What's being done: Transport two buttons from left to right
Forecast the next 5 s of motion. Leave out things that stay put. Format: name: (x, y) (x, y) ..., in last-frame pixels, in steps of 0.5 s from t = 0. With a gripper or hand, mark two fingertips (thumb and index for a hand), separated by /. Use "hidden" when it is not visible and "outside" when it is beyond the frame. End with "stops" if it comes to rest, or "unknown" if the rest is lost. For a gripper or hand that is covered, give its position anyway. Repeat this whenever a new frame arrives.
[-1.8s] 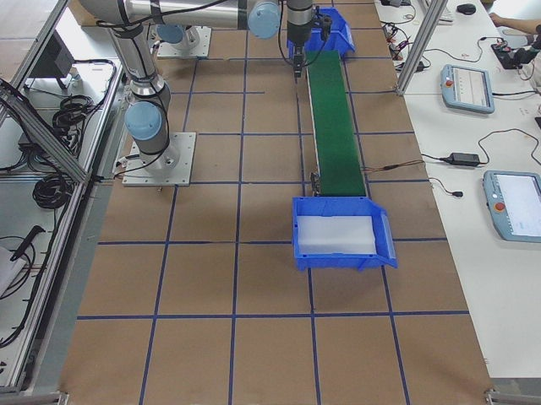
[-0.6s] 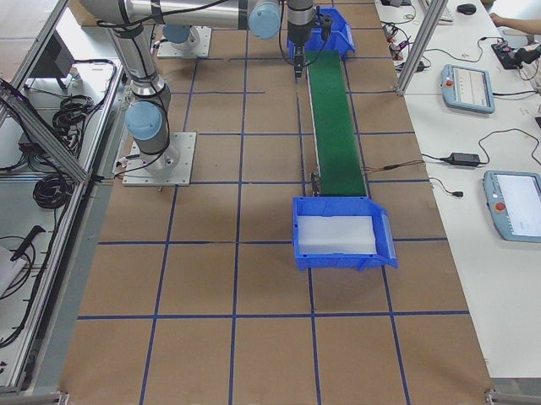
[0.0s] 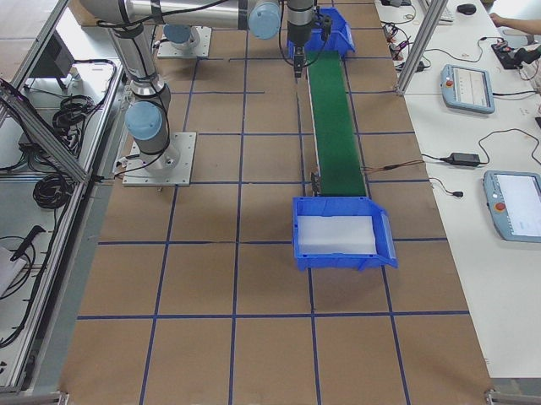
robot's left gripper: (310, 11)/(310, 20) (309, 16)/(309, 26) (309, 19)/(309, 29) (308, 23)/(308, 32) (307, 23)/(307, 33) (307, 23)/(307, 33) (306, 26)/(306, 34) (307, 28)/(307, 32) (305, 13)/(305, 17) outside/(300, 0) (309, 20)/(310, 25)

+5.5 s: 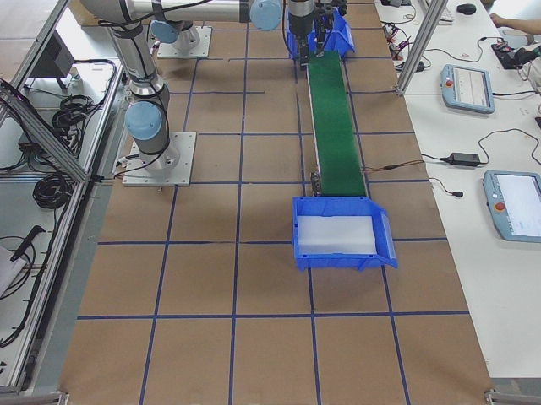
robot's left gripper: (317, 44)/(318, 49) (319, 47)/(320, 52) (321, 43)/(322, 49) (321, 43)/(322, 48) (320, 43)/(320, 49) (319, 41)/(320, 49) (320, 34)/(321, 48) (320, 19)/(322, 32) (322, 5)/(324, 16) (325, 13)/(327, 24) (325, 21)/(327, 32)

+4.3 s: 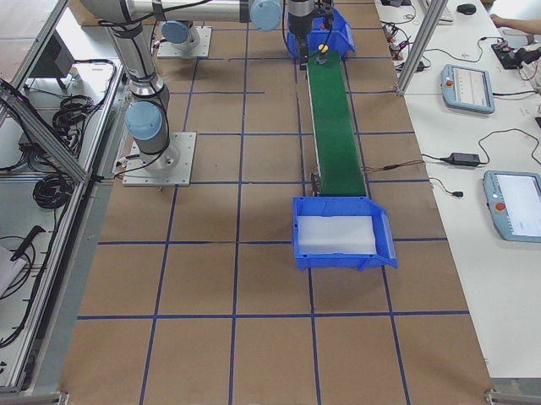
yellow push button: (322, 54) (322, 56) (323, 58) (323, 60) (323, 62) (324, 64) (324, 66) (324, 68) (325, 71) (325, 73) (325, 75)
robot's left gripper: (323, 8)/(325, 19) (326, 20)/(327, 30) (324, 22)/(325, 33) (322, 25)/(324, 35) (323, 28)/(324, 33) (324, 14)/(324, 19) outside (317, 6)/(319, 11) (324, 27)/(325, 32) (323, 35)/(324, 40) (324, 38)/(325, 42)

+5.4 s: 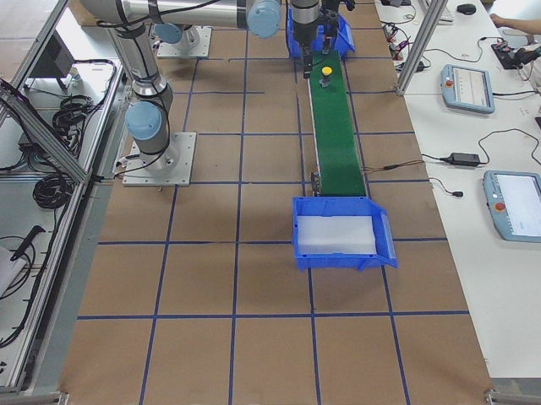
yellow push button: (325, 77) (326, 79) (326, 81) (326, 83) (327, 85) (327, 88) (328, 90) (328, 92) (329, 95) (330, 97) (330, 100)
robot's left gripper: (325, 40)/(326, 44) (325, 41)/(326, 45) (325, 40)/(327, 46) (325, 34)/(328, 44) (322, 13)/(325, 24) outside/(304, 1) outside stops
robot's right gripper: (304, 61)/(306, 78) (302, 61)/(304, 78) (302, 61)/(304, 78) (301, 61)/(304, 78) (301, 61)/(303, 78) (300, 62)/(303, 79) (299, 66)/(302, 83) (311, 68)/(317, 85) (328, 87)/(340, 103) (342, 112)/(358, 128) (329, 128)/(348, 143)

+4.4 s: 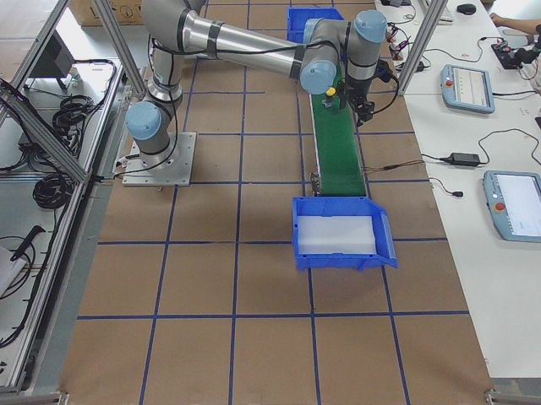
robot's right gripper: (342, 109)/(359, 125) (330, 126)/(349, 142) (325, 136)/(347, 148) (324, 138)/(346, 148) (320, 139)/(343, 147) (318, 144)/(343, 148) stops

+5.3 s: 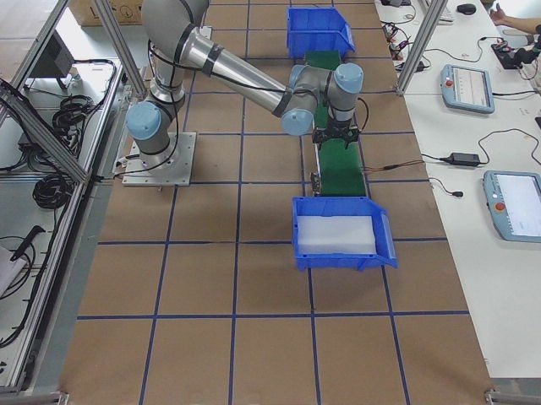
yellow push button: hidden hidden hidden hidden hidden (335, 138) (336, 140) (336, 142) (337, 143) (345, 145) (360, 149)
human hand: (498, 4)/(489, 13) (495, 9)/(489, 15) stops
robot's right gripper: (320, 148)/(345, 148) (320, 150)/(344, 149) (320, 150)/(344, 149) (320, 148)/(345, 147) (321, 143)/(346, 143) (322, 143)/(346, 141) (323, 143)/(347, 141) (324, 143)/(347, 142) (331, 146)/(342, 145) (338, 143)/(349, 142) (355, 156)/(368, 155)

